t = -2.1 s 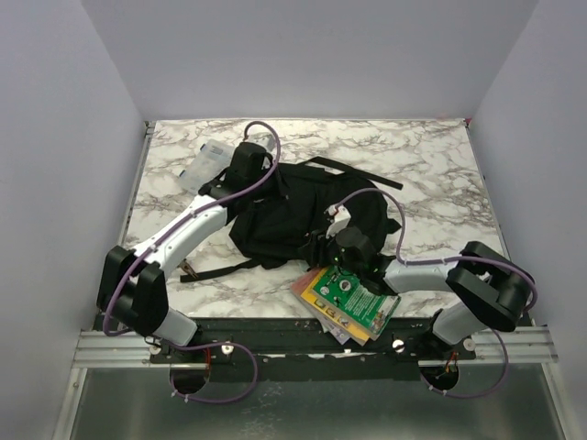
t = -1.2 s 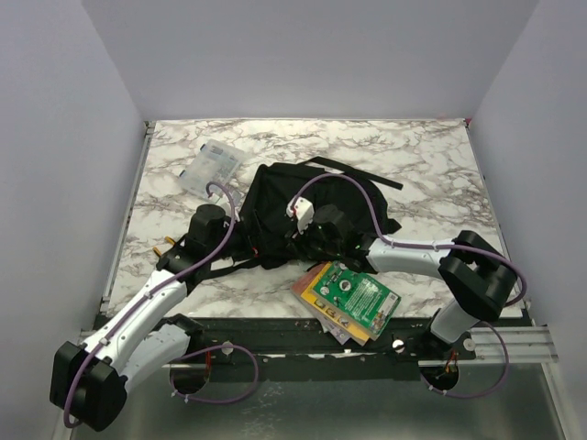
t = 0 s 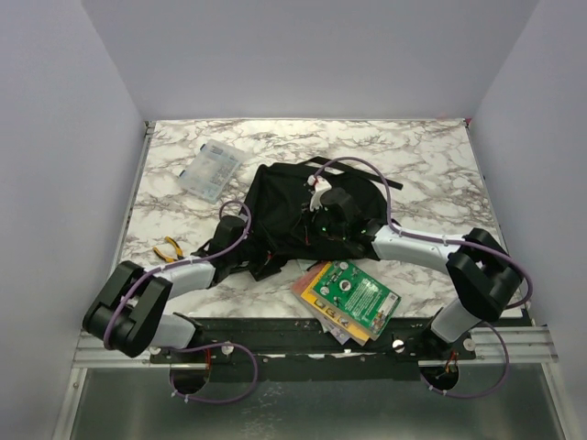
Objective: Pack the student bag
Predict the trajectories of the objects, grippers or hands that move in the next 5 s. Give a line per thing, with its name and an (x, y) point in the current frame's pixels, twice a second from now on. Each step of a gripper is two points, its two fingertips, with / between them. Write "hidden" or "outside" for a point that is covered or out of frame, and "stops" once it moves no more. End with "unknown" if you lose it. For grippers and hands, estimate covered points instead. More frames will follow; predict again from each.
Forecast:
robot's left gripper: (282, 268)/(295, 250) (280, 256)/(286, 246) (283, 246)/(283, 246) (284, 247)/(284, 247) (285, 248)/(285, 248) (284, 253)/(289, 243) (286, 244)/(286, 244) (285, 247)/(285, 247) stops
robot's right gripper: (292, 232)/(292, 232) (296, 230)/(296, 230) (296, 229)/(301, 226) (296, 229)/(301, 226) (296, 228)/(302, 223) (297, 224)/(297, 224) (297, 226)/(297, 226) (298, 219)/(298, 219) (307, 206)/(307, 206) (318, 185)/(318, 185) (318, 175)/(318, 175)

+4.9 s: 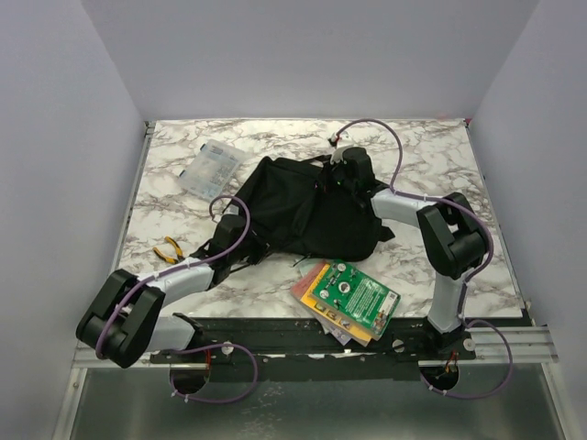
black backpack: (311, 209) (316, 209) (317, 210) (317, 210) (317, 210) (316, 210) (317, 204) (318, 197) stops
robot's left gripper: (280, 246)/(280, 246) (280, 249)/(295, 243) (303, 207)/(325, 204) (308, 222)/(311, 222) (305, 226)/(305, 226) (307, 226)/(307, 226) (313, 226)/(313, 226) (318, 200)/(318, 200) (320, 196)/(320, 196) (320, 196)/(320, 196) (317, 203)/(317, 203)
robot's right gripper: (319, 174)/(319, 174) (318, 180)/(318, 180) (317, 183)/(317, 183) (316, 182)/(316, 182) (317, 173)/(317, 173) (317, 167)/(317, 167) (344, 167)/(363, 170) (345, 205)/(370, 207) (330, 234)/(353, 240) (308, 231)/(335, 236) (315, 246)/(329, 251)

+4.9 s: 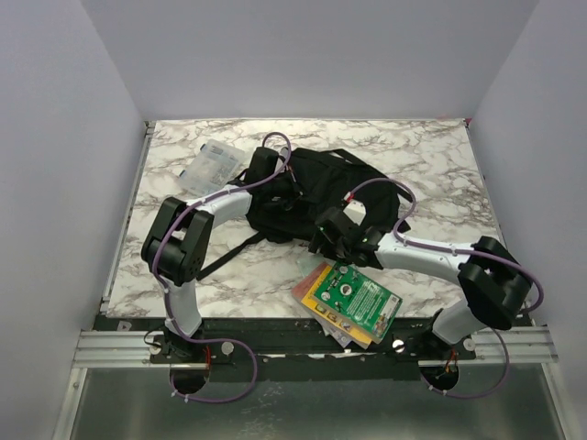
black backpack: (323, 196) (321, 196) (318, 191) (319, 190) (321, 190) (345, 175) (350, 175) (347, 177) (343, 179) (338, 179) (332, 179)
robot's left gripper: (318, 202)/(318, 202) (315, 198)/(315, 198) (314, 186)/(315, 185) (308, 208)/(325, 206) (301, 253)/(317, 248) (305, 206)/(320, 196) (304, 224)/(319, 215) (333, 224)/(346, 204) (336, 210)/(336, 210) (315, 206)/(315, 206) (297, 207)/(310, 197)
robot's right gripper: (311, 245)/(333, 252) (336, 241)/(336, 241) (371, 223)/(371, 223) (363, 224)/(363, 224) (361, 222)/(361, 222) (359, 227)/(359, 227) (355, 228)/(355, 228) (351, 228)/(351, 228) (352, 229)/(352, 229) (372, 225)/(372, 225) (366, 224)/(366, 224)

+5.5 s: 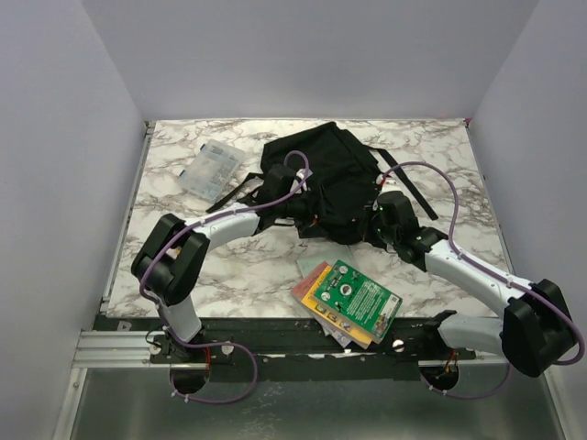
black backpack: (327, 180) (337, 180) (339, 182) (333, 184) (326, 186) (321, 187) stops
robot's left gripper: (328, 233)/(344, 221) (329, 224)/(329, 224) (317, 224)/(329, 217) (333, 229)/(348, 211) (317, 220)/(317, 220) (304, 221)/(304, 221) (316, 238)/(334, 229) (320, 228)/(332, 225) (284, 248)/(284, 248) (319, 204)/(336, 213) (351, 209)/(362, 220)
robot's right gripper: (361, 227)/(361, 227) (385, 218)/(385, 218) (378, 212)/(378, 212) (358, 220)/(358, 220) (375, 218)/(375, 218) (388, 213)/(388, 213) (374, 215)/(374, 215) (375, 214)/(375, 214) (391, 211)/(391, 211) (371, 205)/(371, 205) (370, 206)/(370, 206)

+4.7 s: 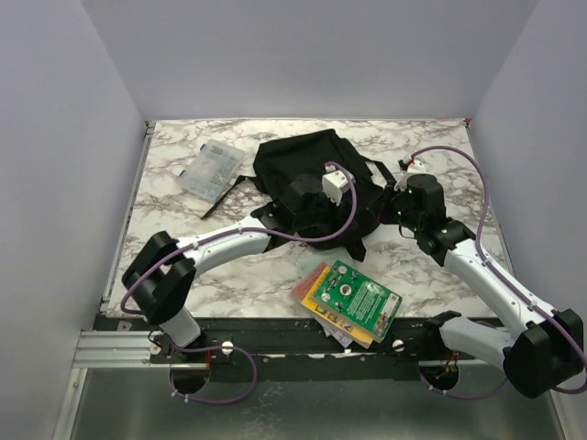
green book: (358, 299) (358, 299) (358, 299) (357, 299) (357, 299) (357, 299) (357, 299) (350, 302) (340, 284) (342, 271) (339, 269)
yellow book: (345, 305) (345, 305) (345, 305) (348, 307) (348, 307) (348, 307) (348, 307) (345, 308) (339, 294) (343, 282) (341, 279)
robot's left gripper: (341, 210)/(355, 223) (358, 214)/(362, 217) (356, 226)/(356, 226) (325, 240)/(325, 240) (323, 237)/(323, 237) (318, 230)/(335, 237) (313, 239)/(333, 246) (315, 243)/(333, 251) (314, 240)/(332, 248) (315, 228)/(332, 237) (339, 238)/(349, 247)
robot's right gripper: (370, 205)/(370, 205) (369, 204)/(369, 204) (373, 208)/(373, 208) (383, 196)/(384, 196) (373, 188)/(373, 188) (376, 219)/(404, 232) (384, 280)/(412, 299) (366, 284)/(385, 302) (373, 266)/(373, 267) (373, 249)/(375, 249) (367, 242)/(368, 242)

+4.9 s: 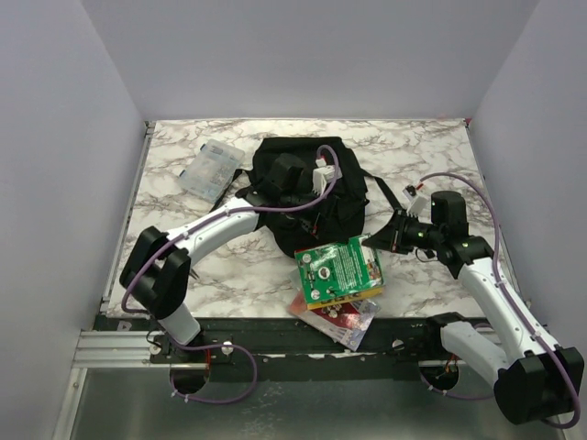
green book: (339, 269) (338, 269) (331, 253) (324, 215) (329, 191) (332, 182) (349, 183) (395, 188) (404, 198) (383, 212) (358, 231)
robot's left gripper: (337, 231)/(348, 241) (343, 249)/(346, 251) (338, 238)/(339, 239) (320, 199)/(322, 198) (315, 170)/(314, 168) (313, 175)/(313, 174) (294, 191)/(308, 186) (313, 196)/(336, 205) (331, 210)/(352, 222) (340, 214)/(343, 216) (345, 189)/(345, 189)
robot's right gripper: (367, 242)/(369, 243) (365, 240)/(366, 240) (364, 240)/(387, 251) (354, 232)/(364, 242) (338, 225)/(338, 235) (332, 201)/(330, 212) (351, 195)/(353, 198) (404, 202)/(409, 204) (399, 217)/(404, 218) (382, 231)/(387, 233) (363, 247)/(366, 249)

